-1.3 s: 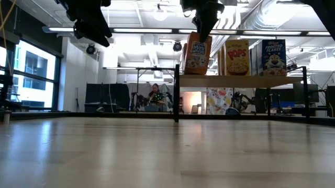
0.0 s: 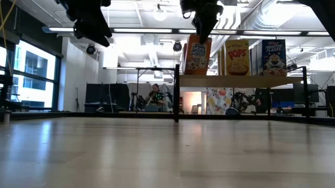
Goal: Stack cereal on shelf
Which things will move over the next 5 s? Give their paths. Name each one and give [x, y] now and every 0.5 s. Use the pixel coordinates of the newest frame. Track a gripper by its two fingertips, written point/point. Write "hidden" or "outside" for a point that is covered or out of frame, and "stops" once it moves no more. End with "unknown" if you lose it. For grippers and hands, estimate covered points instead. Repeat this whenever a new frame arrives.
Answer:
robot's left gripper: [109, 45]/[111, 38] [109, 45]/[111, 38] [109, 45]/[111, 38] [109, 45]/[111, 38] [110, 45]/[111, 38] [110, 36]/[110, 28] [93, 6]/outside [75, 16]/[63, 2] [75, 29]/[63, 18] [78, 44]/[69, 39] [77, 25]/[67, 16]
robot's right gripper: [202, 44]/[200, 45] [203, 44]/[200, 45] [199, 33]/[197, 33] outside/[210, 3] outside outside [263, 3]/[256, 16] [255, 19]/[247, 31] [259, 34]/[248, 47] [270, 46]/[257, 58] [264, 31]/[254, 41]

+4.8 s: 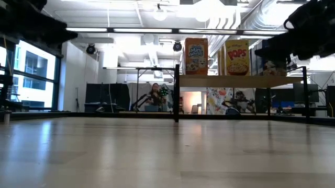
robot's left gripper: [78, 36]/[69, 29] [77, 22]/[68, 13] [80, 31]/[68, 21] [78, 34]/[65, 28] [78, 35]/[65, 28] [78, 35]/[65, 28] [78, 35]/[65, 28] [84, 39]/[74, 34] [86, 41]/[78, 36] stops
robot's right gripper: [265, 42]/[254, 53] [266, 33]/[256, 44] [267, 32]/[256, 43] [268, 42]/[257, 52] [268, 42]/[257, 52] [267, 39]/[257, 49] [271, 22]/[261, 35] stops

